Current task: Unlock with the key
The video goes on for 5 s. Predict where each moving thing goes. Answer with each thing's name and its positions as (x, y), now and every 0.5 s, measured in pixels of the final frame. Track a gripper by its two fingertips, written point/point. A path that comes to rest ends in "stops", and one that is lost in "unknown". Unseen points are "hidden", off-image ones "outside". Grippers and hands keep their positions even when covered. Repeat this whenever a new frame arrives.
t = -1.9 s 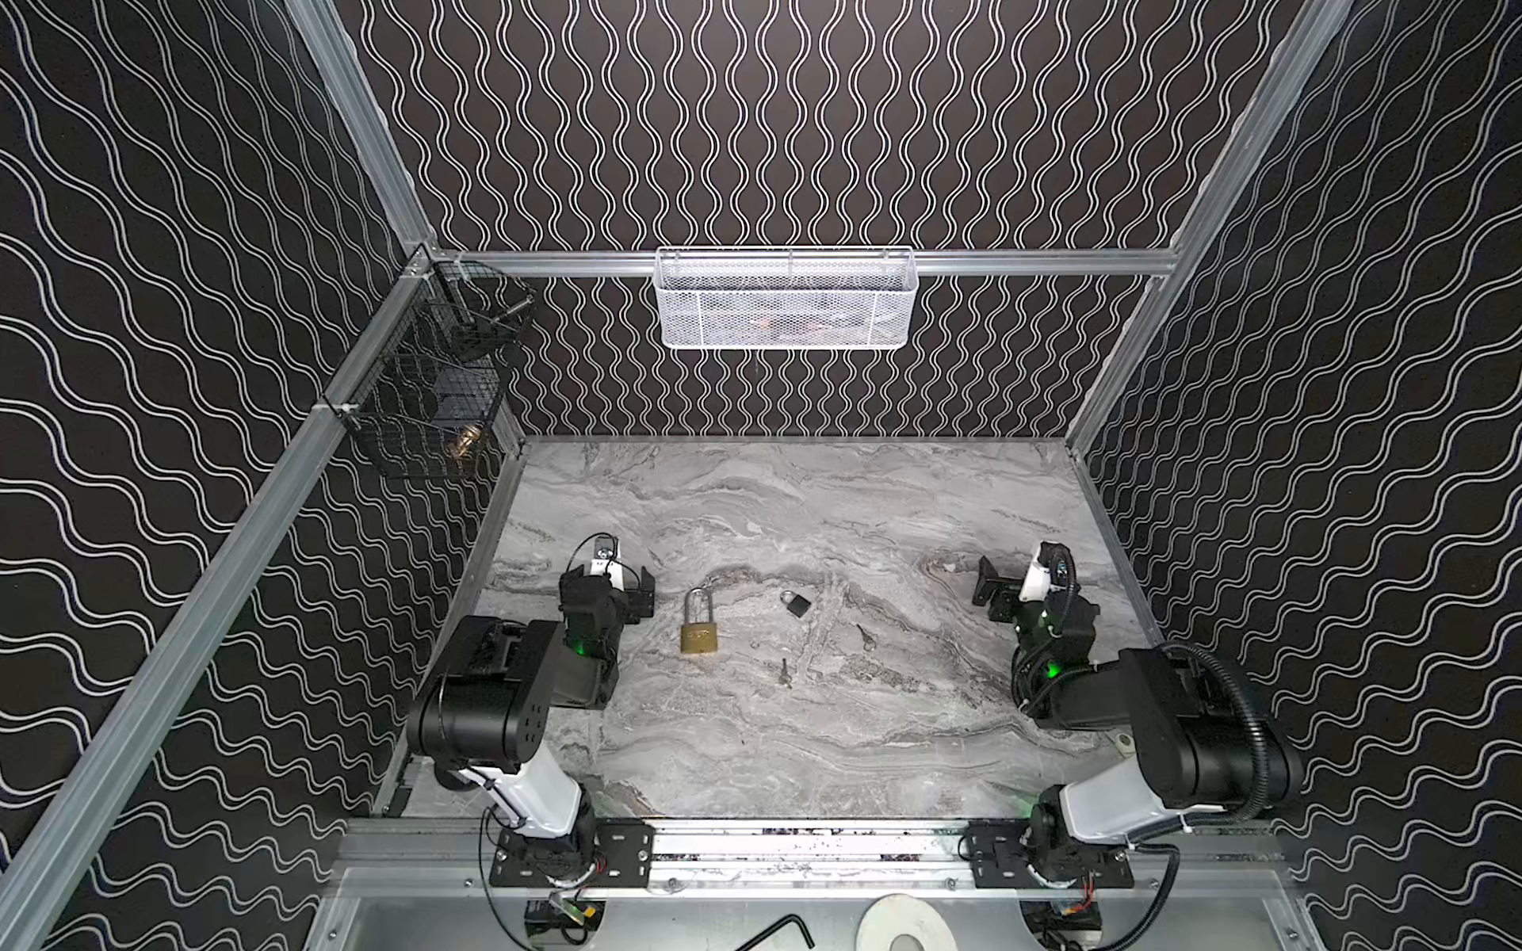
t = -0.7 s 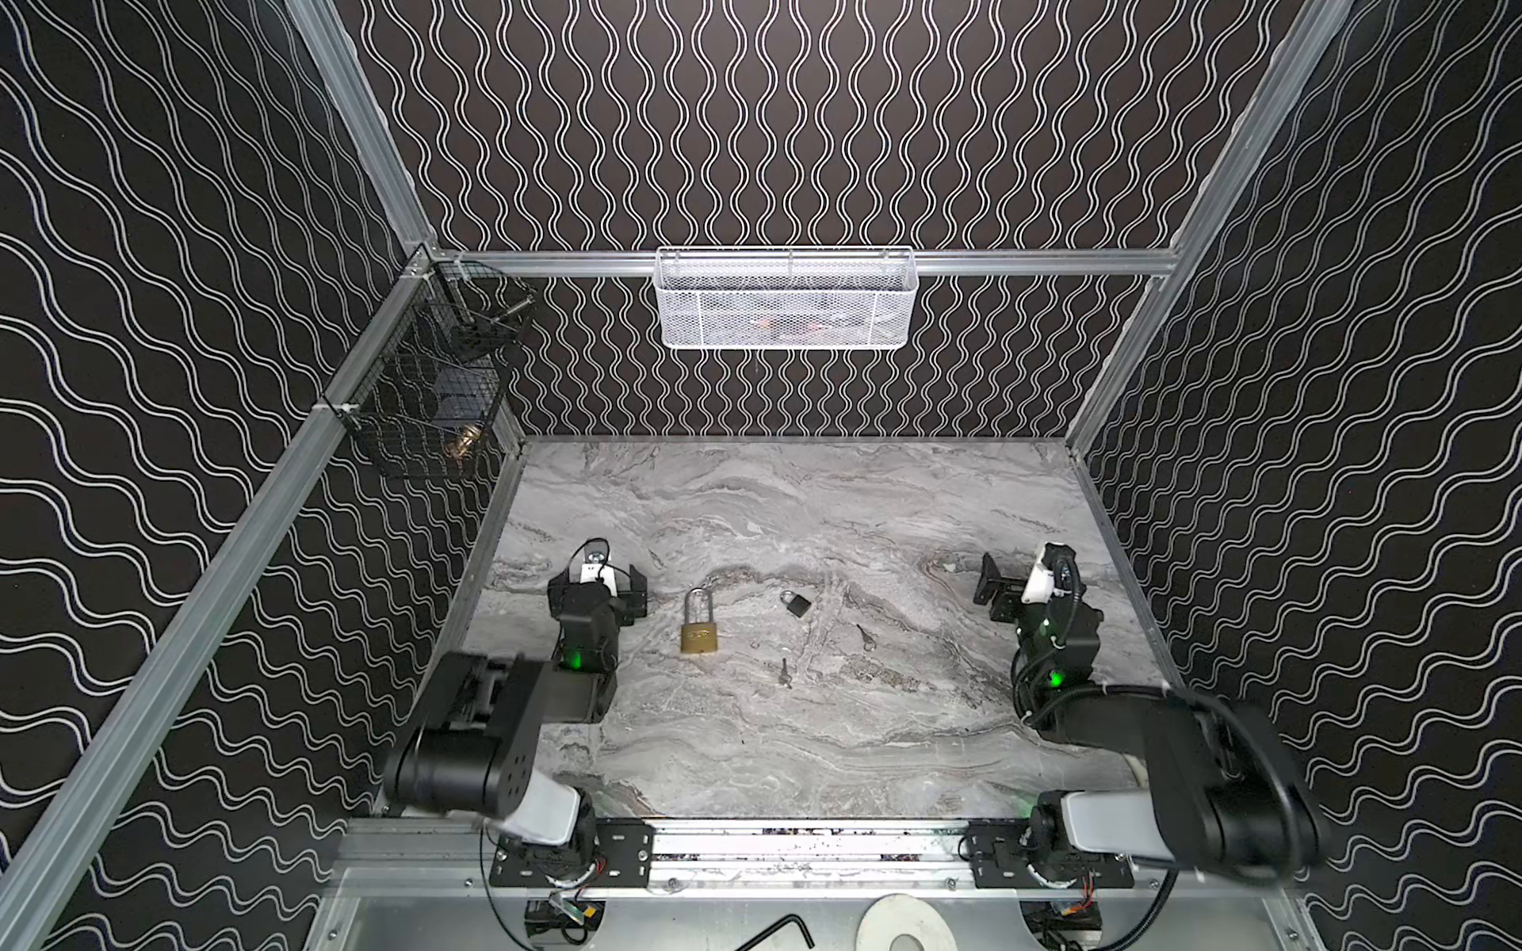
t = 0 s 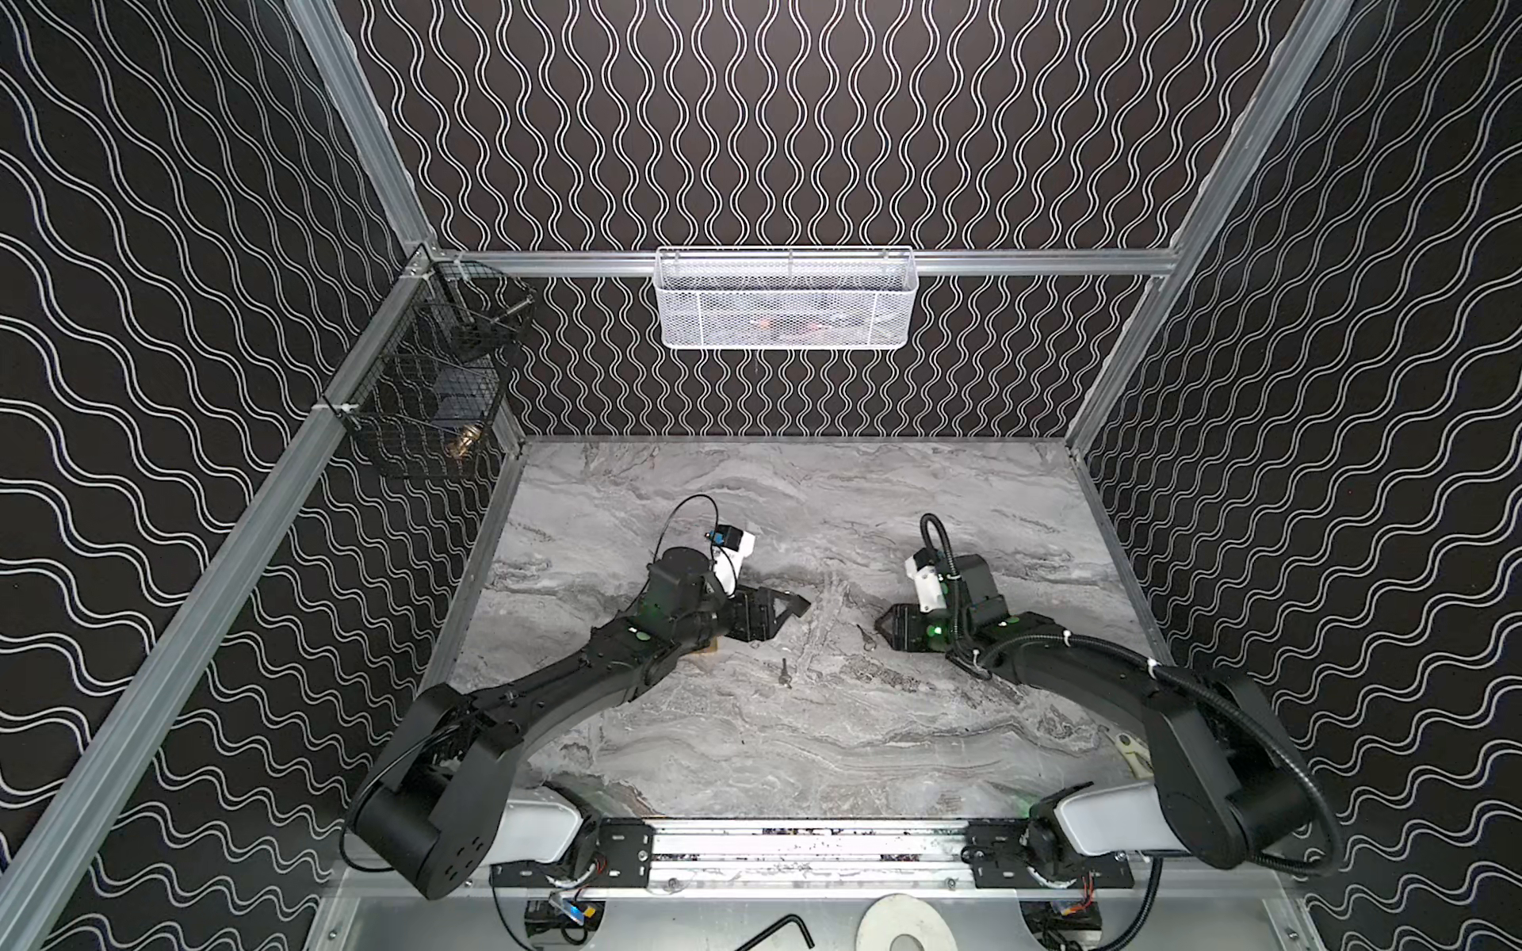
small silver key: (866, 637) (866, 637) (866, 637) (866, 637) (864, 630) (865, 618) (863, 606) (859, 599) stops
robot's left gripper: (763, 594)/(796, 600) (768, 596)/(801, 603) (766, 601)/(800, 608) (763, 604)/(797, 610) (769, 603)/(803, 615) (801, 614)/(821, 644) (841, 609)/(852, 632) (845, 605)/(856, 629) (849, 602)/(859, 622) (855, 602)/(861, 613) (855, 612)/(856, 613)
robot's right gripper: (879, 623)/(904, 622) (870, 643)/(889, 646) (868, 645)/(880, 647) (866, 645)/(870, 646) (866, 636)/(867, 636) (869, 621)/(869, 621) (870, 609)/(870, 609) (866, 600)/(866, 600) stops

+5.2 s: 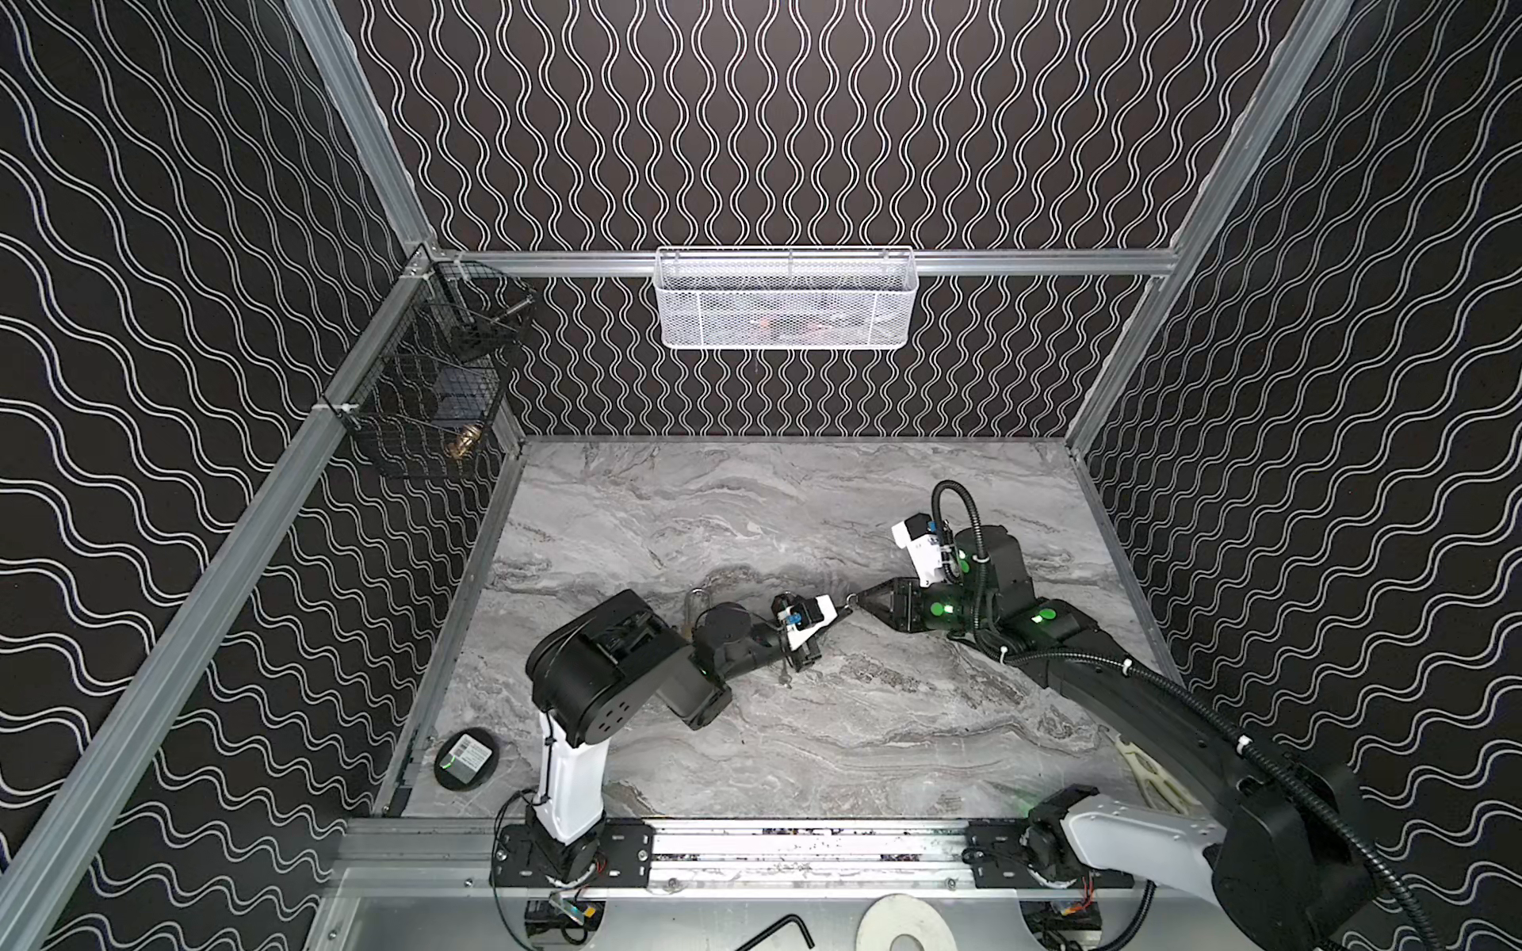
small silver key: (849, 599) (835, 582) hidden hidden (849, 566) (883, 571) (890, 606) (901, 586) (901, 582) stops
robot's left gripper: (851, 611)/(851, 611) (833, 578)/(833, 578) (808, 560)/(808, 561) (809, 549)/(809, 549) (839, 548)/(839, 548) (882, 532)/(882, 532) (895, 570)/(895, 570) (905, 544)/(905, 544) stops
robot's right gripper: (857, 598)/(864, 597) (877, 593)/(896, 588) (878, 583)/(885, 577) (861, 548)/(858, 527) (851, 556)/(853, 533) (908, 532)/(923, 501) (901, 572)/(904, 544) (906, 586)/(907, 562) stops

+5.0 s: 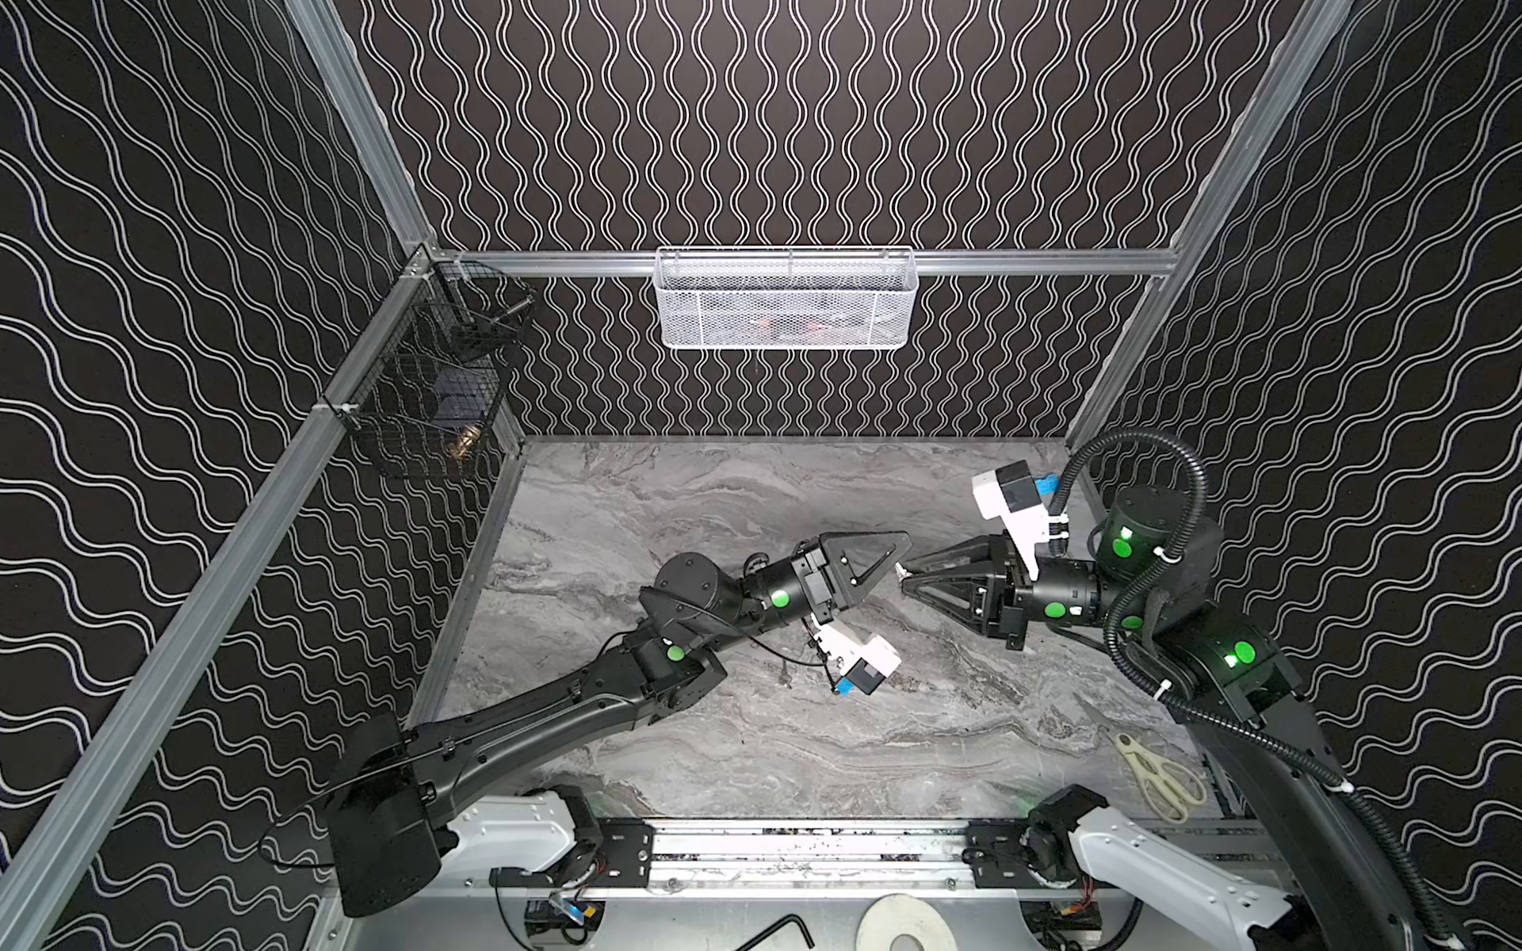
small silver key: (899, 573) (901, 571) (908, 568) (982, 471) (947, 539) (925, 589) (913, 623) stops
robot's left gripper: (905, 536)/(905, 536) (906, 534)/(906, 534) (914, 515)/(905, 508) (818, 473)/(813, 494) (727, 438)/(780, 468) (745, 574)/(777, 557) (760, 605)/(784, 587) (757, 609)/(778, 592) (767, 611)/(786, 595) (785, 617)/(804, 600) (788, 605)/(810, 588)
robot's right gripper: (905, 583)/(905, 569) (904, 581)/(904, 580) (908, 576)/(908, 575) (974, 489)/(975, 489) (942, 560)/(943, 559) (922, 603)/(922, 603) (913, 632)/(913, 631) stops

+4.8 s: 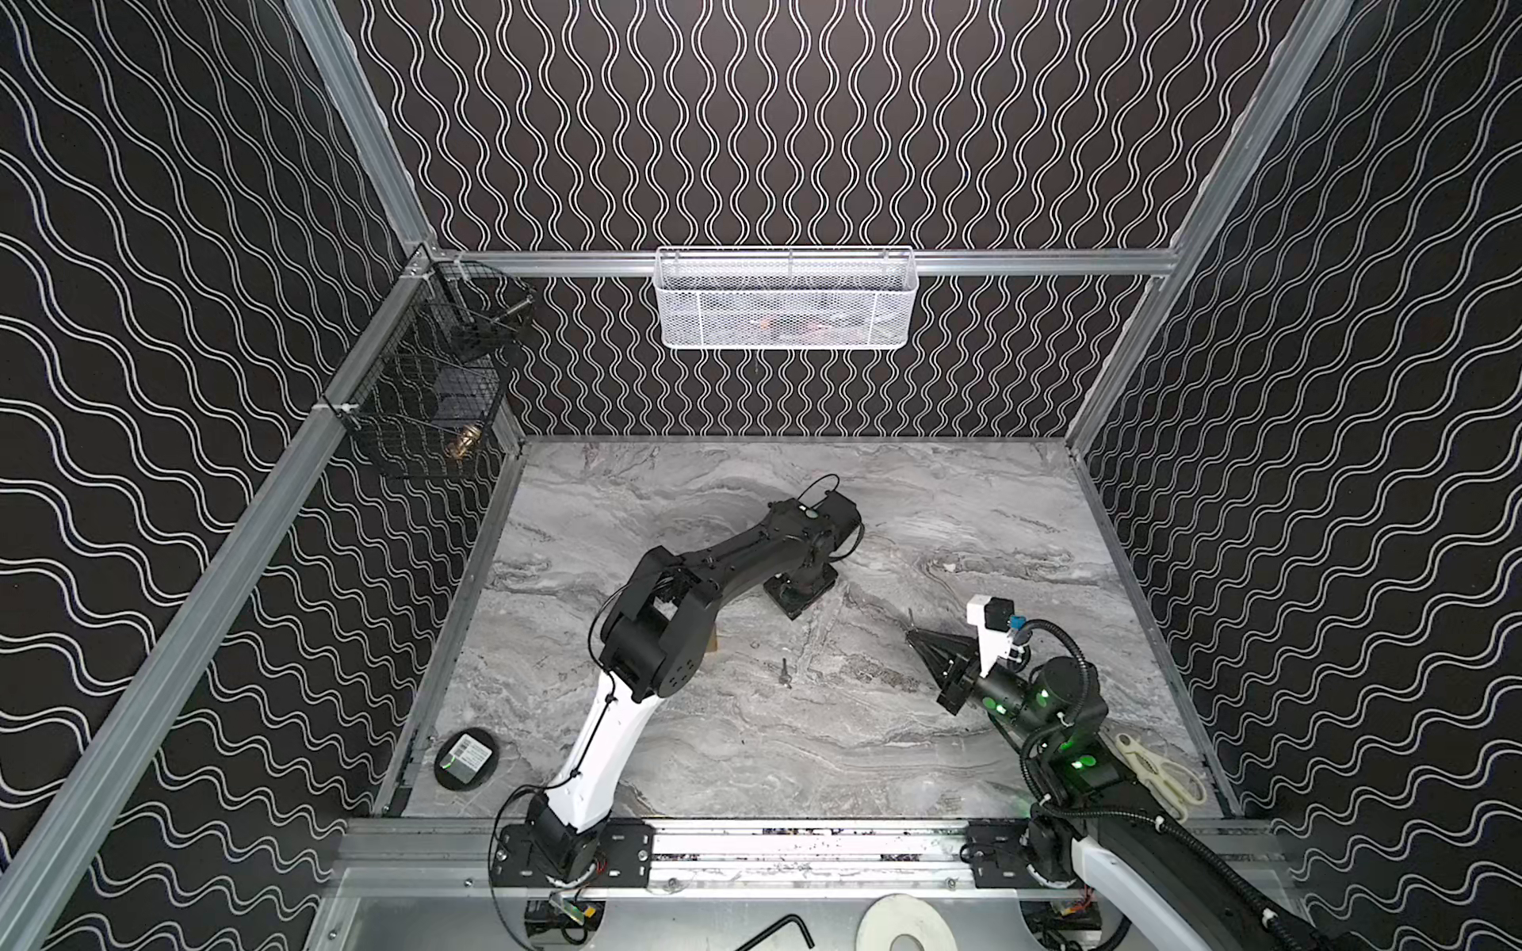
small black padlock: (794, 604) (794, 603) (794, 601) (794, 598) (794, 595) hidden (778, 571) (788, 572) (805, 574) stops
small silver key: (911, 623) (908, 623) (908, 623) (905, 624) (902, 625) (871, 611) (840, 602) (830, 602) stops
robot's left gripper: (789, 610)/(808, 593) (779, 612)/(800, 597) (781, 610)/(801, 597) (780, 614)/(798, 602) (784, 607)/(797, 599) (781, 590)/(796, 583) (766, 576)/(779, 568) (790, 567)/(800, 559) (804, 575)/(815, 567) stops
robot's right gripper: (910, 634)/(910, 633) (909, 635)/(909, 634) (907, 635)/(908, 635) (908, 633)/(909, 632) (905, 635)/(906, 634) (878, 634)/(879, 633) (842, 614)/(843, 614) (827, 610)/(827, 609) stops

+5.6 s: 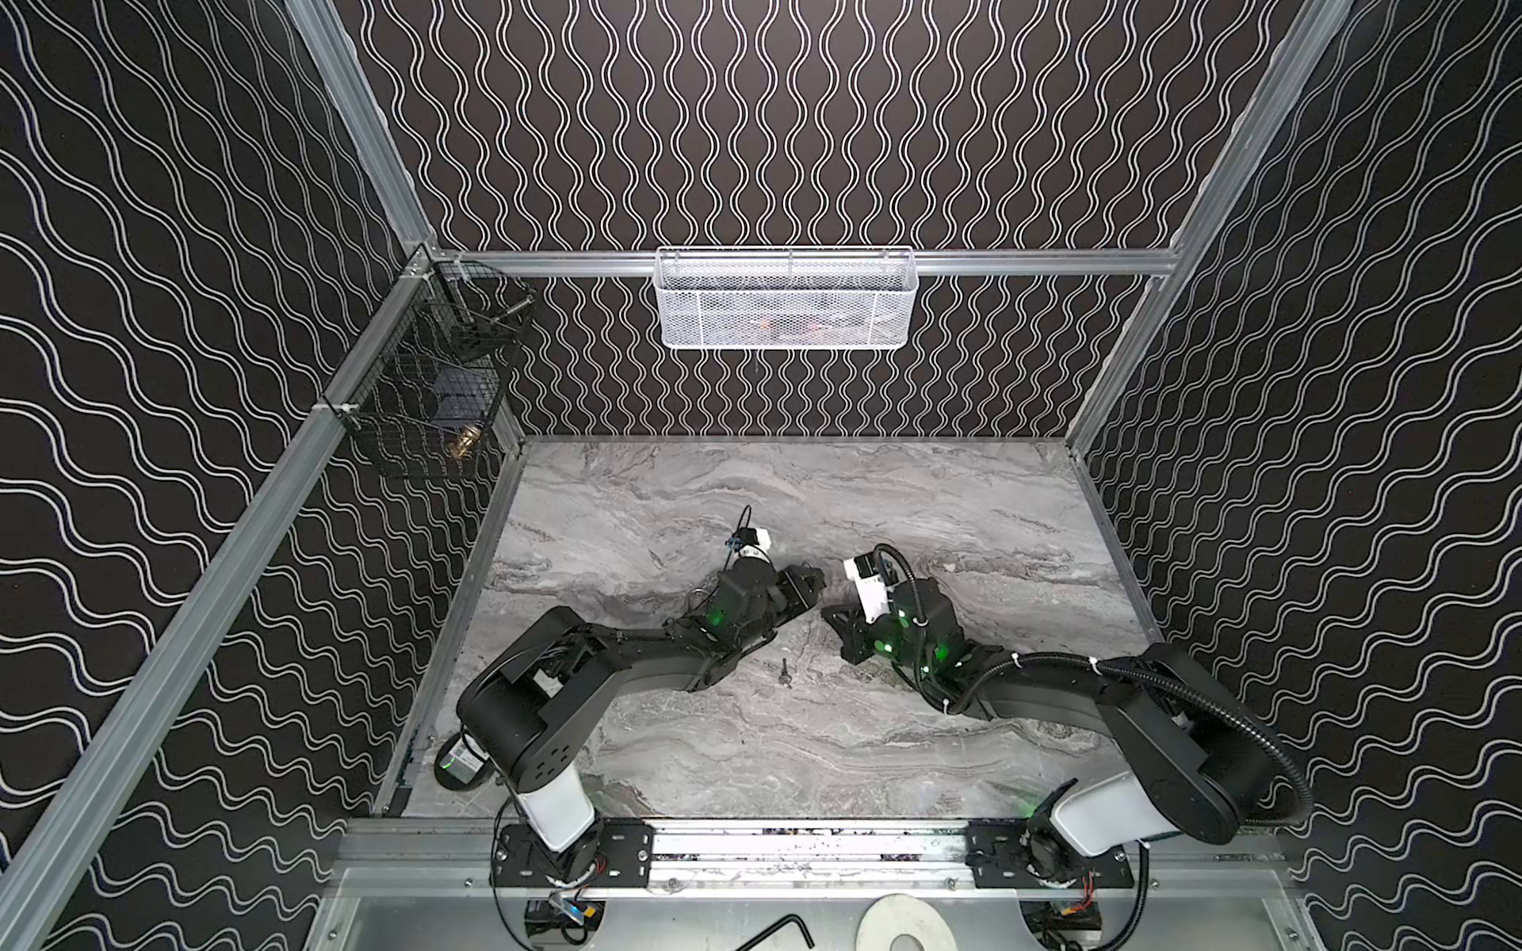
robot's left gripper: (811, 580)/(822, 573) (814, 586)/(825, 580) (816, 586)/(828, 581) (822, 590)/(834, 584) (826, 594)/(838, 587) (826, 600)/(837, 592) (824, 601)/(834, 593) (782, 591)/(792, 581) (797, 590)/(806, 582) stops

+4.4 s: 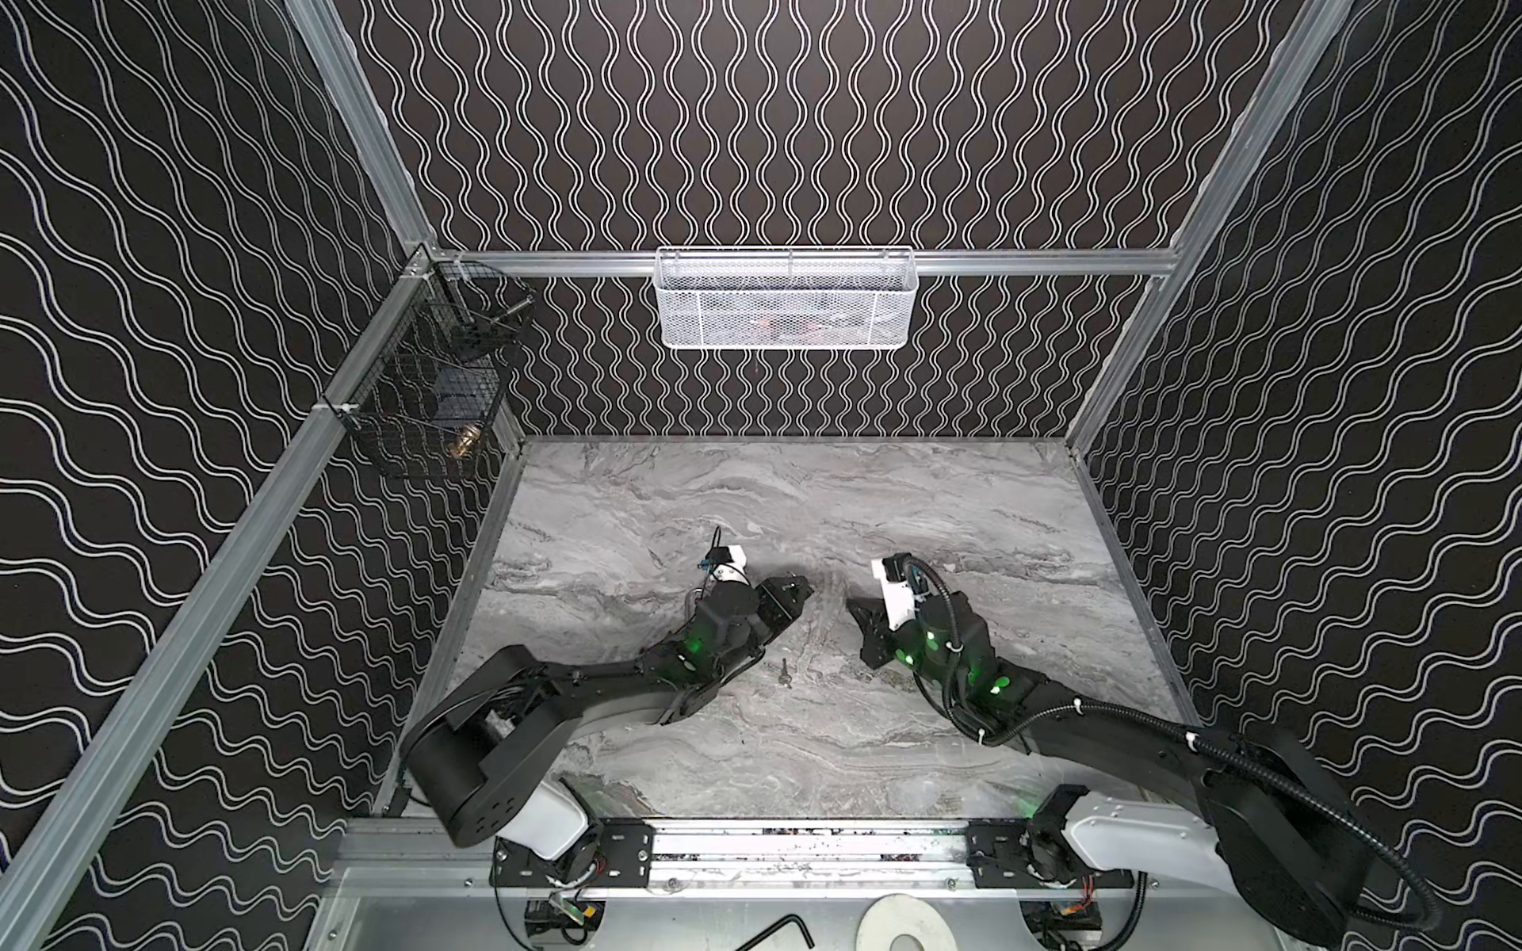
small black padlock: (804, 587) (806, 587) (810, 587) (813, 589) (837, 563) (869, 528) (901, 492) hidden hidden hidden hidden
small silver key: (844, 592) (831, 613) (824, 615) (821, 612) (870, 601) (937, 588) (1004, 575) (999, 579) (994, 583) (989, 587) (911, 582)
robot's left gripper: (796, 589)/(805, 580) (793, 593)/(802, 585) (803, 588)/(812, 582) (804, 590)/(813, 583) (807, 591)/(816, 584) (817, 589)/(817, 589) (851, 508)/(880, 511) (871, 502)/(907, 515) (868, 474)/(902, 470) (900, 500)/(932, 486) (850, 522)/(898, 535)
robot's right gripper: (849, 600)/(850, 600) (838, 626)/(839, 626) (828, 624)/(828, 623) (827, 621)/(828, 621) (826, 621)/(826, 620) (835, 615)/(836, 615) (999, 584)/(1000, 584) (988, 602)/(988, 602) (986, 599)/(987, 600) (984, 599)/(984, 599) (977, 590)/(977, 591)

